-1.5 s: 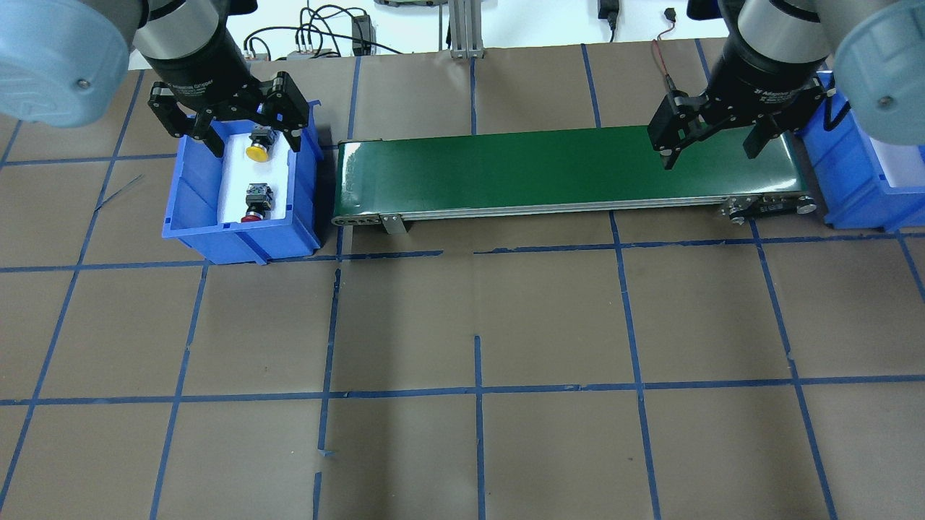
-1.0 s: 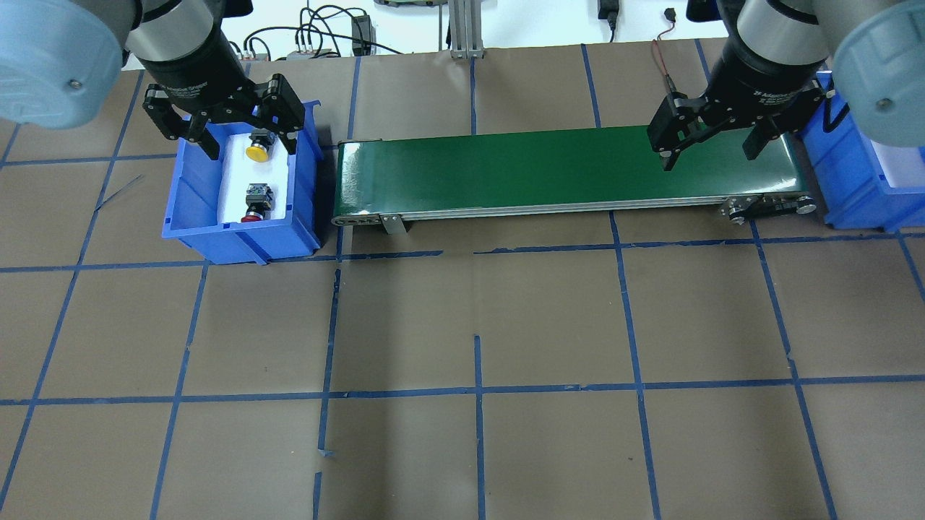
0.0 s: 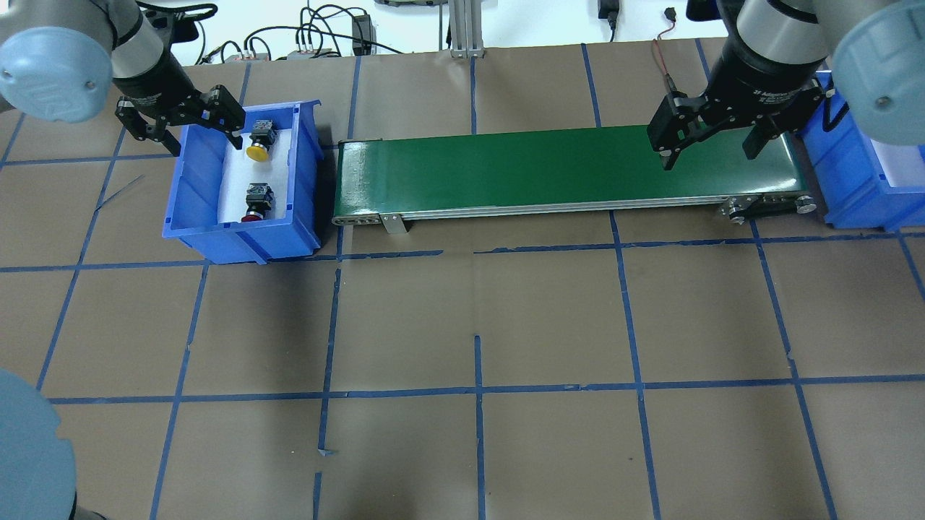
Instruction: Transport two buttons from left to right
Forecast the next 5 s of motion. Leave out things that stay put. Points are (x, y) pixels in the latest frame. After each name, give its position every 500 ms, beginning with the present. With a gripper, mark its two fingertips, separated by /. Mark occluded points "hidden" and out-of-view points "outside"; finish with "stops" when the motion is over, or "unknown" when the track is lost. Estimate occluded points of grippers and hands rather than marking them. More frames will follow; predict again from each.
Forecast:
red push button: (257, 202) (257, 202) (257, 202) (257, 202) (257, 202) (257, 202) (252, 201) (228, 190) (202, 176) (283, 164) (357, 160)
robot's left gripper: (183, 155)/(239, 148) (213, 169)/(264, 161) (227, 185)/(275, 178) (234, 194)/(279, 188) (240, 200)/(281, 194) (248, 205)/(279, 200) (249, 203)/(270, 199) (219, 186)/(242, 182) (205, 169)/(233, 163) (307, 163)/(333, 156) (361, 160)/(384, 154)

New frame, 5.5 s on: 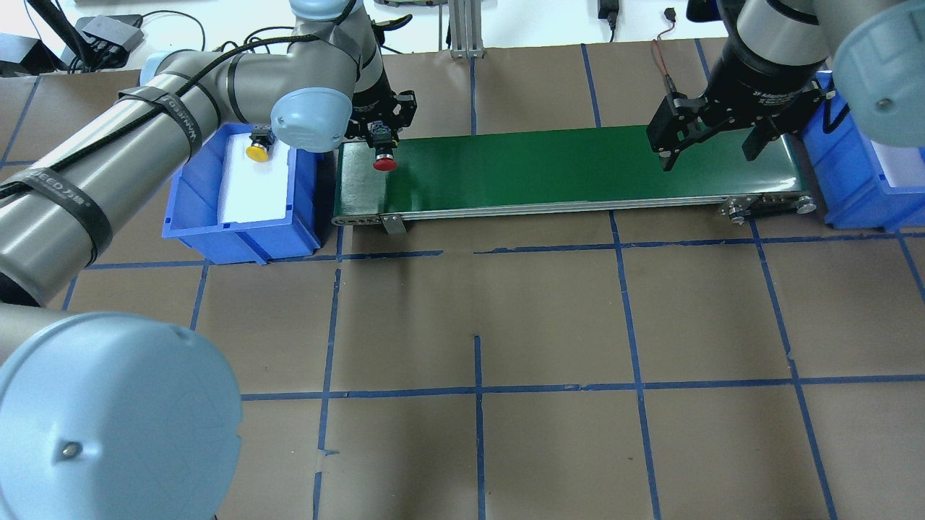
red push button: (382, 149) (391, 149) (401, 150) (410, 150) (418, 150) (427, 149) (434, 149) (441, 149) (449, 148) (457, 147) (464, 147)
robot's left gripper: (373, 145)/(394, 140) (374, 142)/(406, 136) (330, 132)/(383, 126) (206, 124)/(263, 122) (186, 139)/(237, 140) (209, 138)/(255, 138) (217, 141)/(262, 140) (226, 147)/(270, 145) (233, 148)/(277, 146) (235, 145)/(278, 143) (240, 143)/(278, 140)

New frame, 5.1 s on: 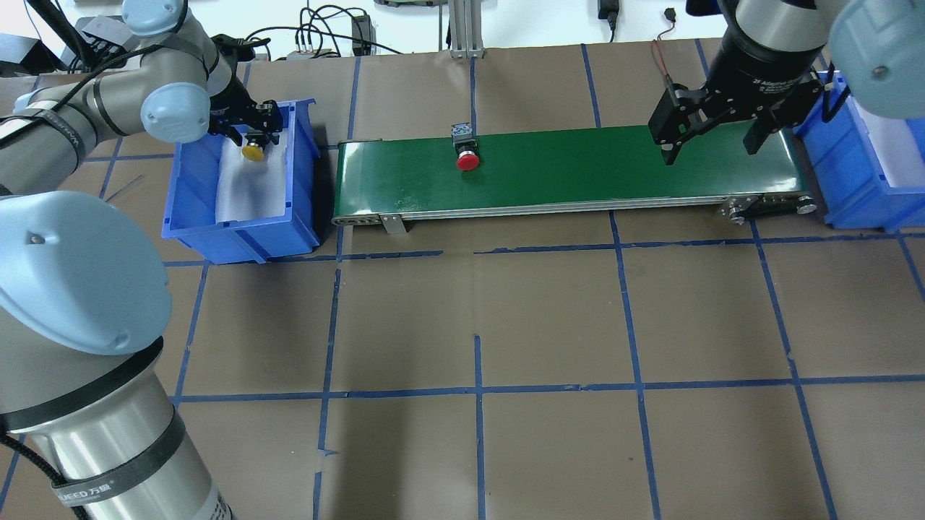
red push button: (465, 147) (472, 147) (480, 146) (488, 146) (495, 145) (502, 144) (509, 144) (516, 144) (524, 144) (531, 143) (537, 143)
yellow push button: (256, 140) (255, 136) (233, 123) (231, 117) (246, 116) (299, 131) (336, 152) (351, 162) (362, 168) (372, 174) (379, 176)
robot's left gripper: (242, 143)/(278, 141) (250, 141)/(269, 139) (233, 130)/(254, 128) (201, 117)/(224, 115) (207, 120)/(234, 118) (298, 138)/(322, 135) (334, 158)/(356, 155) (346, 166)/(369, 163) (331, 158)/(373, 153) (277, 140)/(335, 131) (198, 129)/(267, 117)
robot's right gripper: (669, 160)/(744, 150) (669, 160)/(744, 150) (668, 161)/(743, 151) (667, 162)/(741, 152) (653, 155)/(723, 146) (605, 150)/(665, 145) (554, 134)/(608, 130) (529, 123)/(580, 119) (517, 119)/(566, 114) (514, 120)/(562, 116) (513, 123)/(560, 119)

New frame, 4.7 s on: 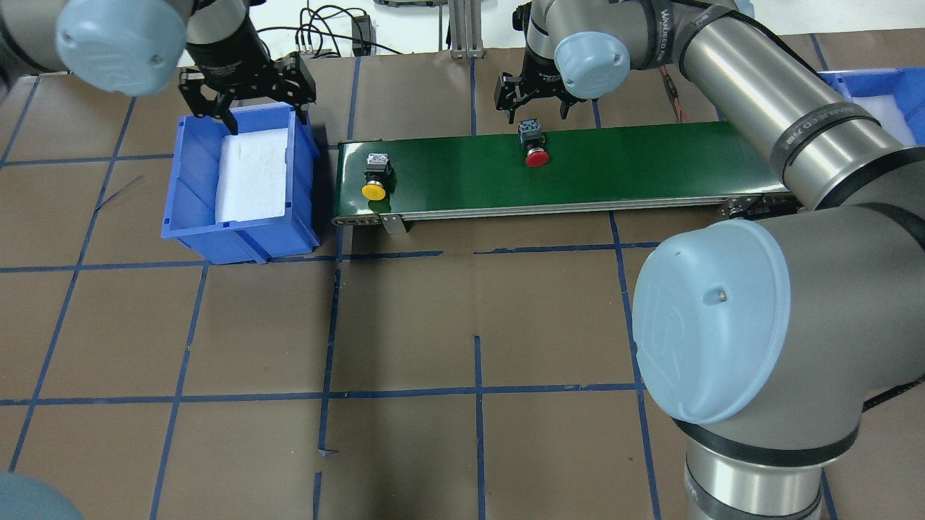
red push button: (533, 143) (539, 143) (548, 143) (558, 142) (566, 142) (573, 142) (578, 141) (588, 140) (635, 130) (719, 116) (847, 110)
yellow push button: (376, 176) (381, 176) (390, 176) (398, 175) (405, 175) (411, 175) (418, 175) (426, 174) (434, 173) (441, 173) (449, 173)
robot's left gripper: (248, 134)/(310, 124) (182, 130)/(254, 117) (176, 148)/(251, 134) (184, 152)/(257, 143) stops
robot's right gripper: (513, 121)/(562, 117) (514, 123)/(559, 119) (538, 122)/(548, 121) (587, 111)/(591, 110) (581, 109)/(612, 103) (563, 109)/(611, 105) (553, 124)/(601, 120) (566, 135)/(599, 130) (599, 126)/(619, 121) (695, 107)/(715, 101) (823, 99)/(843, 92)

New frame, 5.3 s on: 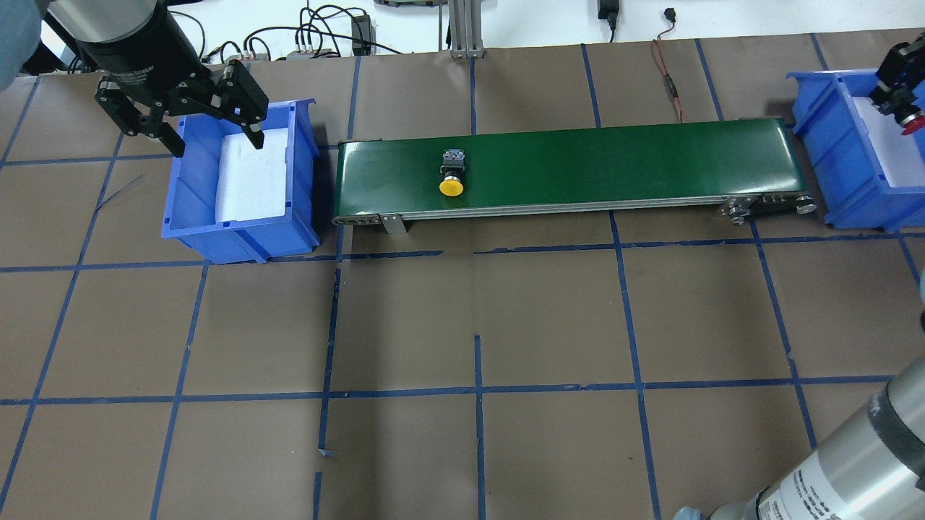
red push button: (906, 113) (921, 134) (916, 148) (909, 154) (897, 162) (893, 166) stops
yellow push button: (452, 172) (462, 172) (470, 172) (477, 172) (486, 171) (493, 170) (501, 170) (508, 169) (516, 169) (525, 169) (533, 168)
robot's right gripper: (893, 101)/(915, 94) (910, 124)/outside (897, 135)/(917, 131) (887, 144)/(906, 139) (875, 154)/(893, 150) (872, 159)/(890, 155) (871, 160)/(896, 155) (901, 131)/outside (909, 90)/outside (791, 58)/(820, 46) (683, 69)/(716, 64)

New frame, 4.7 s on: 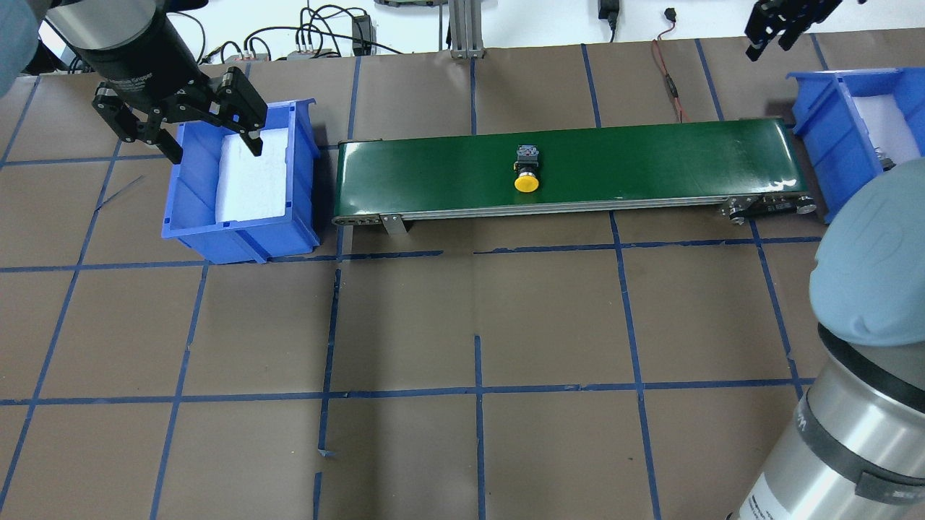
yellow push button: (528, 169) (535, 168) (542, 168) (548, 168) (558, 166) (567, 166) (576, 166) (586, 166) (597, 168) (607, 171) (614, 171)
robot's right gripper: (753, 57)/(784, 47) (656, 78)/(690, 75) (590, 104)/(623, 106) (554, 121)/(587, 122) (545, 129)/(577, 129) (558, 133)/(590, 133) (563, 139)/(594, 139) (572, 139)/(603, 139) (588, 149)/(611, 149) (593, 148)/(609, 148) (586, 137)/(631, 138)

